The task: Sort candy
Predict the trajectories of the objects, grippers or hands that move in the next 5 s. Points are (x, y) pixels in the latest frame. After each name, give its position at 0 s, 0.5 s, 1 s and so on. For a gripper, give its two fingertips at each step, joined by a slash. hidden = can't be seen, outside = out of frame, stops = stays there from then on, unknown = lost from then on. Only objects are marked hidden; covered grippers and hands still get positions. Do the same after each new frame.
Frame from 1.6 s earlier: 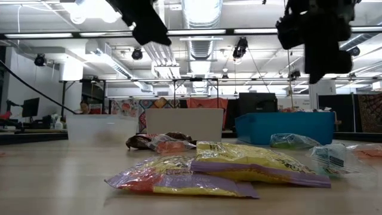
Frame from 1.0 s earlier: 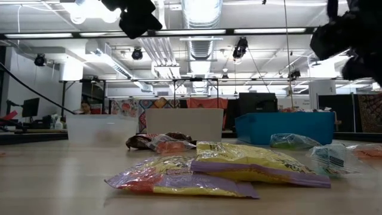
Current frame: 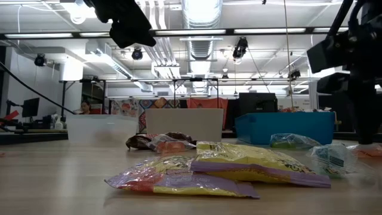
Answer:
orange candy in clear wrapper: (368, 152) (357, 131) (343, 114) (316, 113) (288, 112) hidden hidden hidden hidden hidden hidden
robot's left gripper: (153, 43)/(149, 30) (154, 44)/(150, 31) (154, 44)/(150, 32) (152, 48)/(149, 37) (153, 48)/(150, 37) (153, 48)/(150, 37) (110, 64)/(107, 49) (10, 78)/(6, 65) outside outside outside
robot's right gripper: outside/(373, 145) outside (326, 102)/(325, 102) (254, 79)/(253, 79) (279, 104)/(279, 104) (284, 115)/(286, 113) (274, 95)/(276, 96) (317, 65)/(312, 72) (332, 58)/(322, 68) (328, 62)/(319, 72) (316, 66)/(309, 73)

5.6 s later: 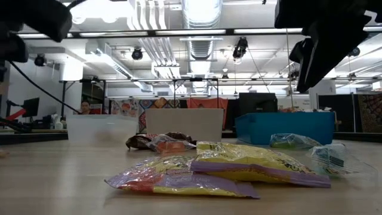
yellow candy packet: hidden (77, 58) (110, 75) (119, 87) (112, 100) (106, 112) hidden hidden hidden hidden hidden
robot's left gripper: outside (74, 52)/(74, 52) (125, 73)/(125, 73) (125, 86)/(125, 86) (114, 107)/(114, 107) (112, 109)/(112, 109) (108, 107)/(111, 109) (123, 92)/(126, 93) (141, 66)/(141, 63) (144, 54)/(139, 48) (144, 54)/(139, 49)
robot's right gripper: (310, 85)/(303, 90) (261, 66)/(259, 69) (253, 41)/(251, 47) (252, 47)/(250, 51) (240, 55)/(241, 55) (240, 52)/(242, 57) (245, 49)/(247, 59) (292, 57)/(294, 72) outside outside outside

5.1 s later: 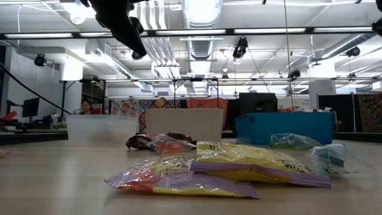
brown chocolate bar: hidden hidden hidden (301, 70) (248, 58) (214, 65) (206, 79) hidden hidden hidden hidden
robot's left gripper: (144, 54)/(139, 49) (144, 54)/(141, 48) (145, 53)/(142, 47) (147, 59)/(143, 54) (124, 72)/(121, 67) (88, 69)/(83, 62) (49, 69)/(44, 62) (14, 93)/(13, 88) outside outside outside
robot's right gripper: outside outside outside (334, 72)/(334, 72) (230, 51)/(230, 51) (213, 65)/(213, 65) (203, 81)/(206, 81) (207, 71)/(214, 73) stops

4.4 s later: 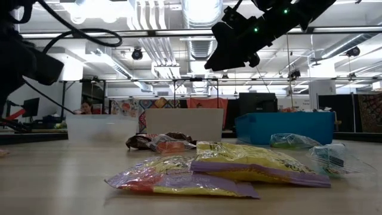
yellow candy packet: hidden hidden hidden (29, 94) (97, 75) (112, 93) (113, 116) hidden hidden hidden hidden
robot's left gripper: outside outside outside (52, 93)/(52, 93) (117, 62)/(117, 62) (116, 101)/(116, 101) (115, 105)/(118, 106) (126, 86)/(129, 85) (141, 50)/(142, 46) stops
robot's right gripper: (207, 68)/(214, 70) (207, 68)/(214, 70) (208, 69)/(214, 71) (209, 61)/(215, 63) (214, 42)/(219, 47) (215, 43)/(220, 49) (216, 43)/(221, 48) (228, 50)/(233, 58) (295, 95)/(302, 102) outside outside

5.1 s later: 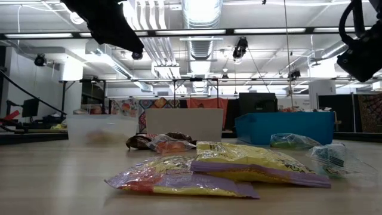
teal candy in clear wrapper: hidden hidden hidden (289, 87) (278, 97) hidden hidden hidden hidden hidden hidden
brown chocolate bar: (145, 142) (145, 142) (145, 142) (145, 142) (145, 142) (145, 142) (145, 142) (145, 142) (146, 141) (151, 137) (153, 134)
robot's left gripper: (142, 51)/(142, 49) (142, 51)/(142, 48) (142, 51)/(142, 48) (144, 48)/(145, 45) (144, 48)/(145, 45) (145, 69)/(147, 66) (143, 76)/(144, 73) (138, 88)/(138, 85) (139, 129)/(140, 130) (139, 143)/(142, 148) (139, 146)/(139, 147)
robot's right gripper: outside outside outside (343, 94)/(343, 95) (261, 82)/(262, 82) (265, 102)/(270, 100) (262, 96)/(270, 94) (258, 69)/(265, 71) (256, 66)/(263, 69) stops

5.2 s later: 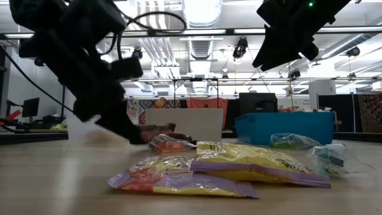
brown chocolate bar: (153, 133) (161, 71) (161, 66) (160, 76) (159, 86) hidden hidden hidden hidden hidden hidden
robot's left gripper: (139, 141)/(139, 141) (151, 72)/(151, 72) (155, 82)/(155, 82) (154, 89)/(155, 89) (155, 91)/(156, 90) (152, 92)/(158, 89) (156, 66)/(161, 61) (158, 49)/(161, 42) stops
robot's right gripper: (256, 66)/(263, 69) (256, 66)/(263, 69) (256, 66)/(263, 69) (256, 66)/(263, 69) (256, 66)/(263, 69) (256, 66)/(263, 69) (257, 67)/(264, 73) (268, 92)/(275, 97) (286, 118)/(291, 116) (289, 136)/(293, 132) (286, 140)/(286, 139)

